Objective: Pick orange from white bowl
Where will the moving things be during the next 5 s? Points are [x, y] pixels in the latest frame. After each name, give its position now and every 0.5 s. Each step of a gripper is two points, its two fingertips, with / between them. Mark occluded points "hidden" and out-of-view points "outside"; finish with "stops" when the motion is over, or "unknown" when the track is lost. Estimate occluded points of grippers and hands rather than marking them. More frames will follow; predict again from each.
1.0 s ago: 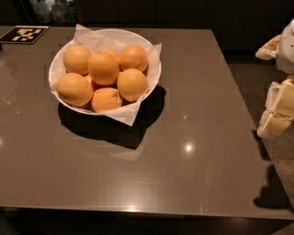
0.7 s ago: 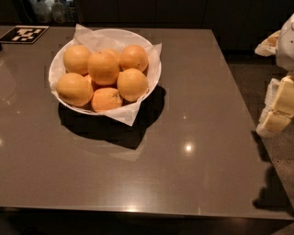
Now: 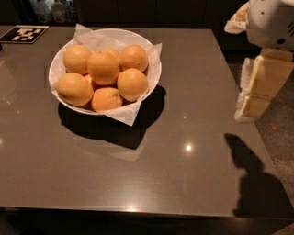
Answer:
robot gripper: [242, 118]/[227, 29] [234, 112]/[223, 21] [207, 97]/[202, 7] [181, 88]/[181, 5] [155, 79]/[159, 2] [133, 72]/[140, 2] [118, 70]/[125, 3] [105, 69]/[112, 7] [95, 68]/[104, 13] [96, 72]/[110, 24] [96, 75]/[111, 32]

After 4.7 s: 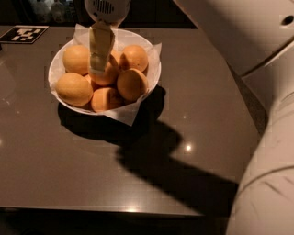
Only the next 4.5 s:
orange: [103, 68] [103, 68] [103, 68] [103, 68] [103, 68] [103, 68] [103, 68] [97, 64] [93, 56] [91, 50]
robot gripper: [96, 73]/[112, 28] [95, 75]/[111, 34] [94, 78]/[110, 40] [93, 81]/[109, 46] [96, 85]/[111, 51] [98, 81]/[109, 56] [99, 79]/[108, 56] [93, 75]/[103, 51] [88, 69]/[99, 43] [86, 65]/[97, 36]

